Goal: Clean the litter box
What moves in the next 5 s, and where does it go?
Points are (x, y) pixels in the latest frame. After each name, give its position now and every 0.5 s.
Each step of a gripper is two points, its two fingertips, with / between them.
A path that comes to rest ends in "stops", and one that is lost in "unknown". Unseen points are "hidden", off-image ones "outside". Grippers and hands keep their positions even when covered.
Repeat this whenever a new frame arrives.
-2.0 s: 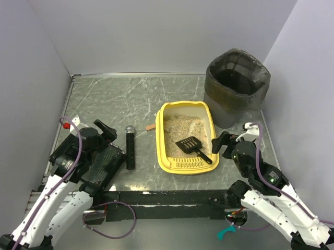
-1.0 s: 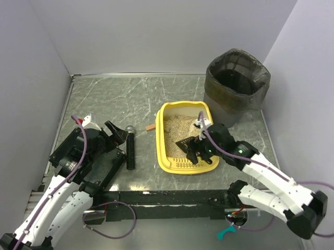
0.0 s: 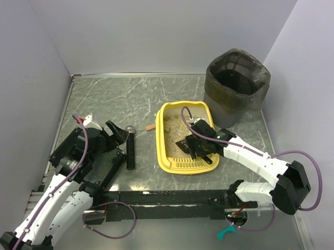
black slotted litter scoop: (193, 147) (193, 148) (193, 141) (192, 132) (192, 127) (194, 127) (191, 123) (186, 119) (180, 117) stops
robot's left gripper: (115, 140)/(128, 132) (114, 140)/(128, 132) (119, 133)/(132, 127) (148, 131)/(159, 138) (173, 129)/(180, 131) (186, 127)/(192, 126) (191, 122)/(191, 122) (178, 117)/(178, 117) (170, 121)/(170, 121) (170, 123)/(170, 123) (171, 124)/(171, 124)
robot's right gripper: (193, 155)/(206, 150) (195, 154)/(201, 152) (195, 148)/(200, 147) (194, 143)/(196, 145) (193, 138)/(193, 140) (196, 139)/(194, 141) (198, 137)/(197, 139) (204, 137)/(211, 141) (197, 137)/(203, 138) (191, 136)/(194, 136) (194, 132)/(197, 133)

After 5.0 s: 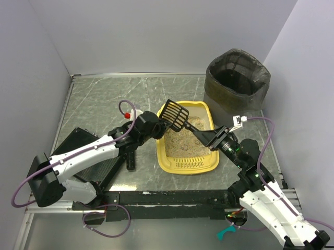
black slotted litter scoop: (180, 119) (183, 121) (195, 137) (191, 143) (185, 139) (181, 131) (181, 129) (181, 130) (180, 127) (180, 125) (188, 124)
robot's left gripper: (171, 124)/(171, 124) (167, 131)/(176, 117) (155, 122)/(172, 118) (154, 128)/(172, 127) (159, 128)/(174, 127) (160, 128)/(174, 126) (159, 127)/(174, 125) (161, 128)/(174, 126) (160, 128)/(171, 125) (158, 130)/(169, 127) (158, 130)/(169, 127)
robot's right gripper: (194, 132)/(197, 133) (196, 133)/(197, 133) (205, 144)/(207, 145) (200, 148)/(202, 149) (192, 140)/(193, 142) (187, 133)/(188, 134) (188, 132)/(188, 133) (191, 134)/(192, 136) (186, 131)/(187, 132) (188, 131)/(189, 132) (197, 131)/(198, 132)

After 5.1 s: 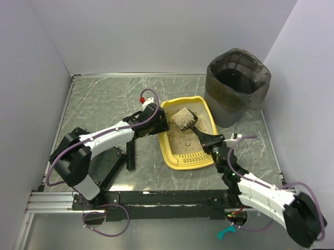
black slotted litter scoop: (189, 123) (194, 127) (198, 125) (195, 122) (185, 127) (184, 129) (184, 132) (184, 131) (181, 131) stops
yellow litter box: (189, 133) (189, 133) (189, 133) (185, 136) (174, 144) stops
robot's left gripper: (158, 130)/(169, 127) (156, 131)/(168, 128) (157, 132)/(169, 129) (155, 132)/(166, 131) (141, 140)/(153, 140) (142, 139)/(153, 141) (144, 137)/(153, 141) (142, 136)/(156, 141) (136, 132)/(153, 131) (132, 138)/(148, 135) (133, 139)/(149, 136)
robot's right gripper: (199, 132)/(199, 133) (205, 138)/(205, 139) (209, 138)/(209, 139) (207, 136)/(207, 137) (200, 139)/(200, 140) (199, 141)/(199, 142) (199, 141)/(199, 143) (200, 140)/(200, 141) stops

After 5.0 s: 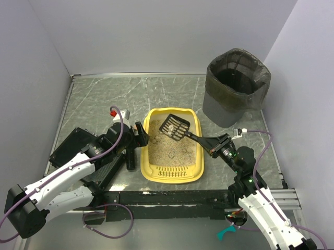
black slotted litter scoop: (180, 130) (183, 128) (185, 124) (181, 123) (182, 123) (195, 110) (245, 78) (264, 63) (253, 59) (239, 70) (194, 111)
robot's right gripper: (198, 138)/(198, 139) (197, 139)/(197, 140) (208, 128)/(208, 130) (197, 137)/(197, 138) (199, 134)/(199, 136) (213, 123)/(213, 124) (259, 99)/(259, 101) (259, 75)/(261, 77) (251, 69)/(255, 69) (250, 72)/(253, 72) (207, 110)/(210, 109)

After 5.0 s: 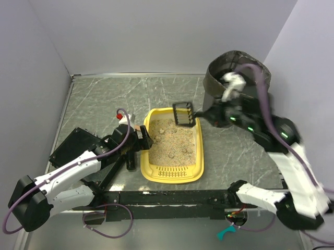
black slotted litter scoop: (189, 115) (191, 130) (184, 126) (173, 125) (170, 130) (167, 136) (165, 134) (164, 132) (169, 133) (174, 133) (178, 132)
robot's left gripper: (137, 143)/(153, 141) (138, 144)/(154, 143) (139, 145)/(154, 144) (140, 144)/(155, 143) (141, 143)/(155, 142) (142, 144)/(156, 143) (142, 145)/(155, 143) (142, 145)/(156, 143) (141, 144)/(156, 140) (139, 136)/(154, 131) (136, 136)/(150, 130)
robot's right gripper: (204, 113)/(206, 112) (195, 128)/(198, 127) (185, 120)/(188, 120) (173, 117)/(175, 116) (174, 124)/(176, 124) (174, 136)/(176, 137) (174, 136)/(176, 138) (174, 135)/(176, 136) (179, 136)/(181, 137) (187, 137)/(188, 138) (194, 143)/(194, 144)

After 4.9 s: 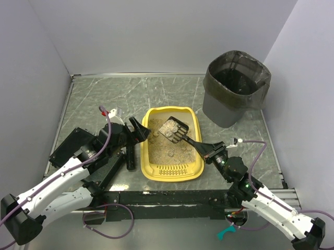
black slotted litter scoop: (178, 133) (175, 128) (180, 129) (181, 130) (182, 131) (183, 129) (184, 127) (183, 128) (181, 129) (192, 114) (217, 89)
robot's right gripper: (194, 143)/(194, 144) (193, 139)/(192, 140) (196, 140)/(196, 141) (200, 136)/(200, 138) (197, 137)/(197, 139) (199, 136)/(199, 138) (199, 137)/(200, 138) (198, 137)/(199, 138) (197, 138)/(198, 139) (203, 130)/(204, 132) (228, 97)/(228, 99)

